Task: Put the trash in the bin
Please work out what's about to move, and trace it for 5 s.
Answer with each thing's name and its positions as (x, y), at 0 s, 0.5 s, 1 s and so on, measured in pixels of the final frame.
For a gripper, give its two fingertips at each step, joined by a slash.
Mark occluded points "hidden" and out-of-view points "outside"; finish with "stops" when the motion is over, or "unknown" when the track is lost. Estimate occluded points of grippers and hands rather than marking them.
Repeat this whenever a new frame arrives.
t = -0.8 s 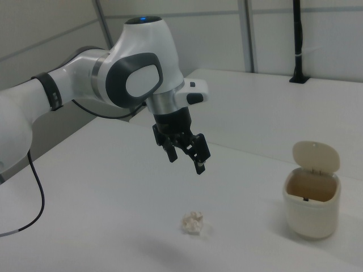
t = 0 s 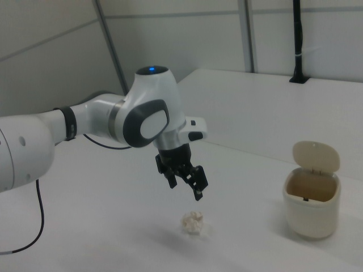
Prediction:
crumpled white paper: (192, 223) (192, 223) (192, 223) (202, 211) (220, 190) (252, 177) (288, 172) hidden hidden hidden hidden
gripper: (199, 198)/(176, 187) (194, 216)/(173, 206) (205, 228)/(184, 219) (206, 231)/(192, 226) (219, 203)/(214, 200) (258, 177)/(253, 172) (296, 181)/(291, 175) (319, 186)/(315, 181) (319, 191)/(309, 175) (321, 192)/(304, 168) (315, 193)/(299, 170)

